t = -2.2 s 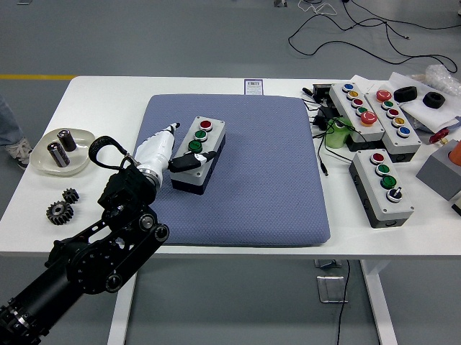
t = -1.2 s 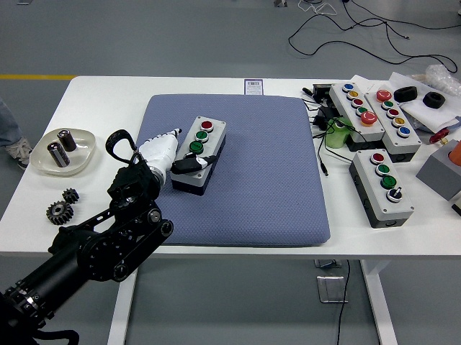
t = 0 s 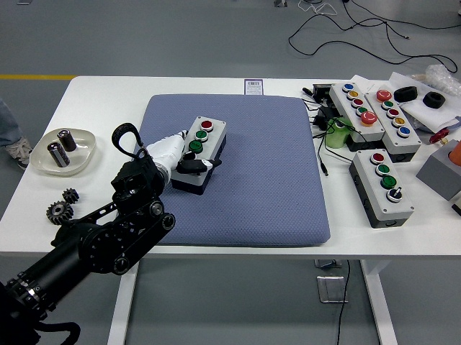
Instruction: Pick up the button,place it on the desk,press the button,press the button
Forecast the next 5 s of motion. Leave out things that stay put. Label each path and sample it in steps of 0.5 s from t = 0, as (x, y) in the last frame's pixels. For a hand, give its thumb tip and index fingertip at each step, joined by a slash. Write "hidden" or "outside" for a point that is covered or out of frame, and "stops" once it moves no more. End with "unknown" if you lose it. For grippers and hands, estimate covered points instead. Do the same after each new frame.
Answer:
grey push-button box: (199, 155) (199, 155) (198, 154) (198, 153) (196, 153) (194, 152) (220, 156) (232, 162) (239, 170) (243, 179) (245, 185)
white and black robot hand: (221, 162)/(187, 132) (220, 165)/(187, 133) (216, 164)/(186, 132) (210, 163)/(185, 133) (208, 163)/(182, 134) (205, 160)/(178, 134) (227, 163)/(206, 137) (234, 168)/(220, 140) (240, 173)/(230, 147) (243, 181)/(234, 156) (246, 183)/(235, 161)

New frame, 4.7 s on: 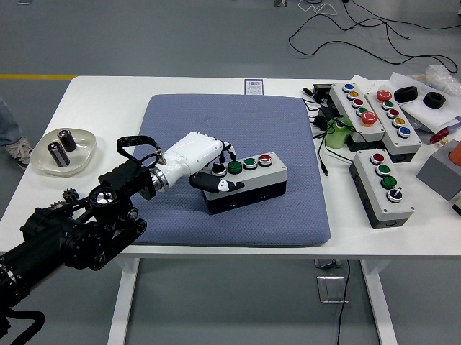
white and black robot hand: (243, 185)/(235, 160) (247, 182)/(235, 162) (241, 172)/(237, 151) (250, 168)/(249, 136) (266, 163)/(259, 140) (272, 168)/(262, 158) (265, 172)/(256, 167) (262, 174)/(254, 169) (267, 167)/(259, 159) (282, 168)/(273, 163) (276, 172)/(268, 165)

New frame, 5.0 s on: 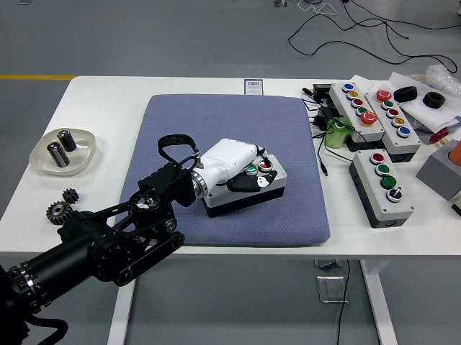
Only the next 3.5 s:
white and black robot hand: (276, 172)/(268, 165) (264, 166)/(256, 156) (228, 115)/(226, 107) (165, 92)/(173, 92) (118, 92)/(136, 97) (96, 95)/(116, 100) (88, 99)/(109, 102) (88, 102)/(109, 106)

